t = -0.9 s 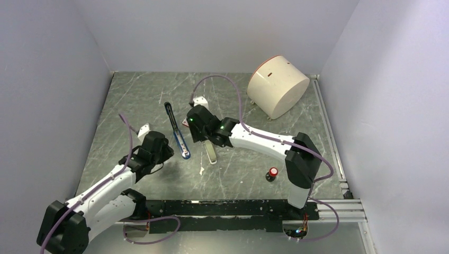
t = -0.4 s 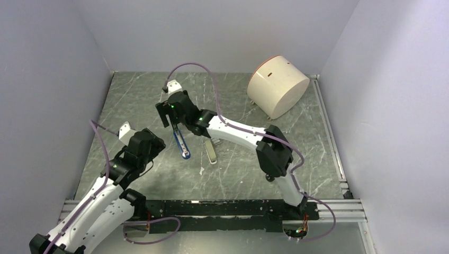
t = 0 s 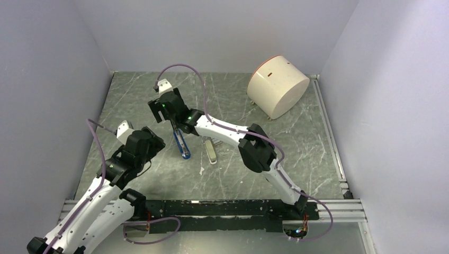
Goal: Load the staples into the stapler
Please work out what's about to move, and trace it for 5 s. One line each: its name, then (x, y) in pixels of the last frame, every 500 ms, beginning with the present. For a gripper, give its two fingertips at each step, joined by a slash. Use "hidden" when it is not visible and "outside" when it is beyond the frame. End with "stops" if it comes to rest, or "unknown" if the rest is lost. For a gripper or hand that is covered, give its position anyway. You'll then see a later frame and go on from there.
blue and black stapler: (177, 132) (177, 132) (180, 133) (183, 134) (184, 134) (186, 134) (188, 135) (189, 137) (190, 139) (190, 139) hidden
robot's left gripper: (146, 151)/(161, 139) (148, 152)/(162, 141) (166, 160)/(175, 154) (179, 159)/(185, 156) (183, 154)/(188, 151) (190, 150)/(191, 149) (190, 150)/(191, 149) (190, 149)/(190, 148) (189, 148)/(190, 147) (187, 150)/(188, 149) (180, 155)/(182, 154)
robot's right gripper: (157, 111)/(172, 102) (166, 106)/(172, 103) (171, 106)/(176, 104) (175, 108)/(180, 105) (175, 108)/(181, 106) (176, 110)/(181, 108) (183, 119)/(188, 116) (185, 123)/(190, 121) (191, 141)/(196, 138) stops

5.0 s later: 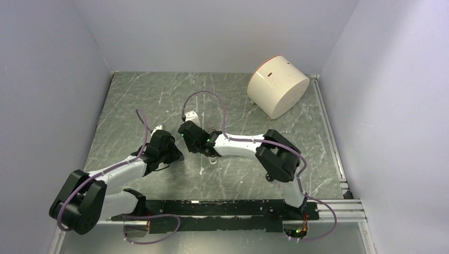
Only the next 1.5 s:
robot's left gripper: (179, 155)/(181, 154) (166, 139)/(177, 135) (134, 117)/(156, 113) (113, 123)/(138, 120)
robot's right gripper: (190, 144)/(196, 141) (190, 139)/(206, 132) (239, 115)/(264, 112) (270, 107)/(296, 108)

